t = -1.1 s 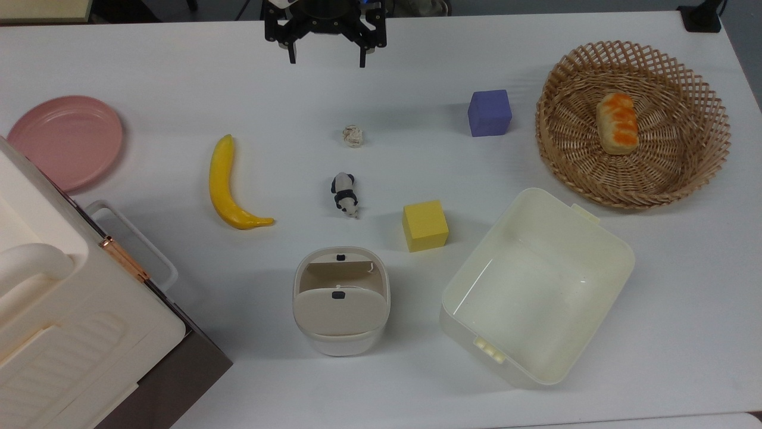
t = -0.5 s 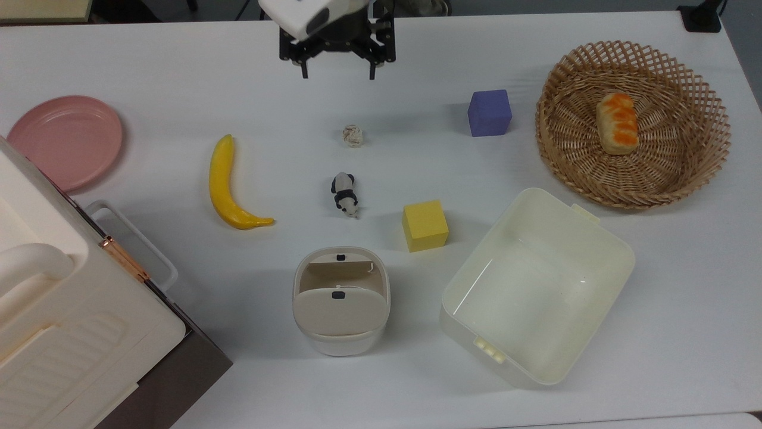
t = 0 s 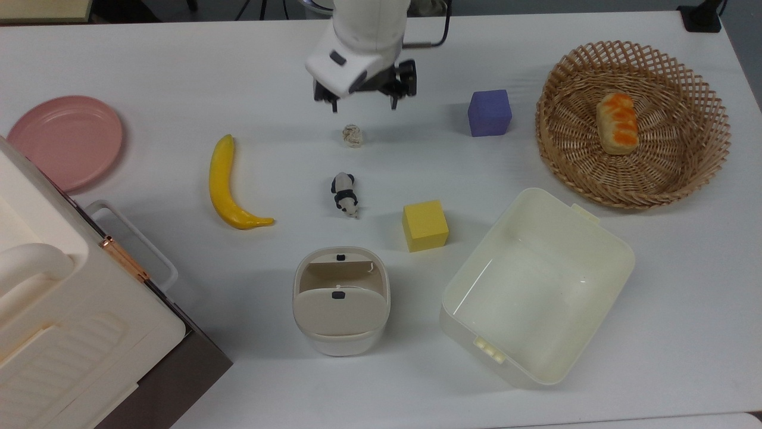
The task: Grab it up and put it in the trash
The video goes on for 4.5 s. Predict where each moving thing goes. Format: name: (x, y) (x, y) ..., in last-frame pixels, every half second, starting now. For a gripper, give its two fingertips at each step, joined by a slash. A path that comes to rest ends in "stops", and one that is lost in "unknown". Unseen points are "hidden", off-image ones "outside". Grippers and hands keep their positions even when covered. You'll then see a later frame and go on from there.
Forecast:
small crumpled paper ball: (352, 136) (352, 136) (352, 137) (352, 141) (351, 167) (336, 230) hidden hidden hidden hidden
gripper: (338, 110)/(391, 106) (348, 133)/(396, 128) (353, 147)/(380, 143) (358, 149)/(365, 148) (358, 161)/(365, 160) (350, 235)/(358, 235) (316, 291)/(335, 291) (298, 269)/(365, 276) (289, 101)/(353, 113) (289, 63)/(352, 72)

